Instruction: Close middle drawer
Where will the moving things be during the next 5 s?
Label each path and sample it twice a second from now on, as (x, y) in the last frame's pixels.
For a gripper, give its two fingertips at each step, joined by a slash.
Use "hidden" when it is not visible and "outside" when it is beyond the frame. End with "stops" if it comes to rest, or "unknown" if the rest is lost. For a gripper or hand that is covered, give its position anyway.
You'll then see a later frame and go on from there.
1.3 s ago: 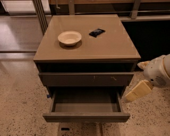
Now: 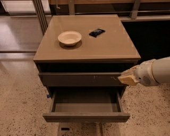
robot gripper: (118, 78)/(121, 74) (119, 79)/(121, 76) (116, 88)/(118, 86) (111, 101)/(112, 99) (108, 108)/(109, 106) (106, 111)/(108, 110) (105, 114)/(107, 113) (105, 117)/(106, 116) (104, 119)/(105, 117) (103, 119)/(104, 118) (102, 117)/(103, 116)

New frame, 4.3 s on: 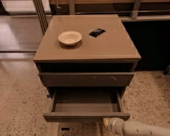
gray wooden drawer: (86, 106) (86, 104) (86, 102) (86, 99) (86, 97) (86, 95) (86, 94) (86, 93) stops
robot gripper: (103, 119)/(104, 118) (102, 117)/(103, 116) (101, 115)/(102, 114) (101, 111)/(102, 110) (101, 107)/(102, 106) (100, 104)/(102, 103) (99, 103)/(100, 102) (98, 101)/(99, 100) (97, 99)/(99, 98) stops

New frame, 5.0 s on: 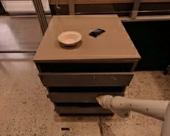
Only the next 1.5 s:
robot gripper: (96, 99)/(97, 97) (97, 107)/(99, 106) (99, 116)/(100, 115) (99, 116)/(100, 115)

